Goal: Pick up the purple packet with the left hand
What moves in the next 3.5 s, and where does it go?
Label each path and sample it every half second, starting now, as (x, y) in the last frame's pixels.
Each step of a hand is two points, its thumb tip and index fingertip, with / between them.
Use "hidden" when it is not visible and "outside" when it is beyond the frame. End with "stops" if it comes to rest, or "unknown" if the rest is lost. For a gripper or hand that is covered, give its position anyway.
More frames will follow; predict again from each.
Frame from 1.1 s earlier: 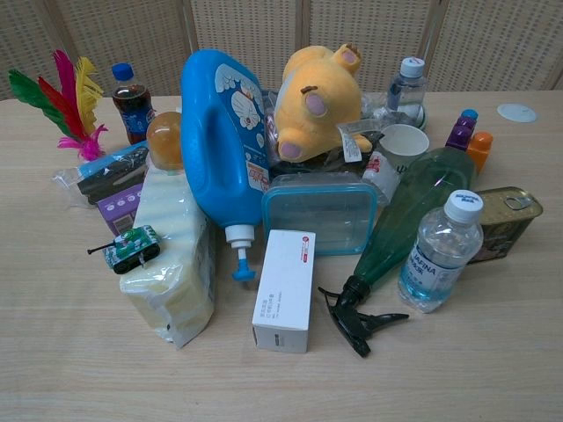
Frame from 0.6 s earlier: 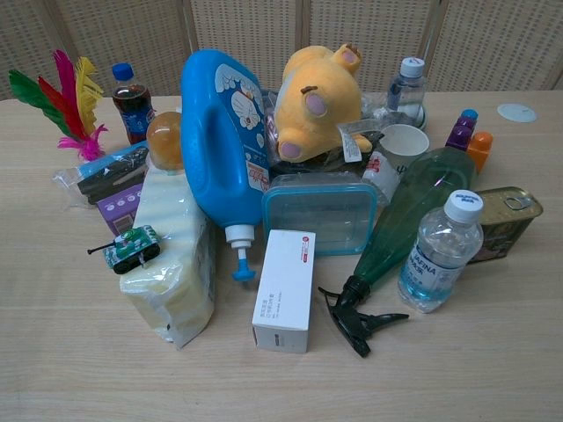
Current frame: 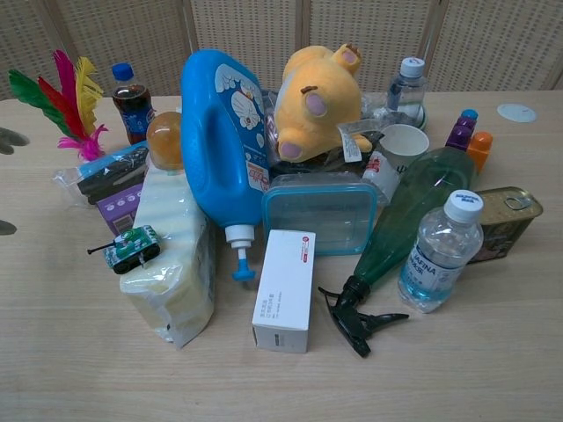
purple packet: (128, 214) (128, 214) (128, 214) (128, 214) (128, 214) (127, 211) (110, 183) (68, 110)
left robot hand: (16, 229)/(29, 142) (72, 221)/(98, 143) (96, 237)/(111, 165) (128, 234)/(143, 170) (129, 233)/(138, 177) (131, 226)/(133, 182) (121, 197)/(114, 148) (72, 126)/(67, 69)

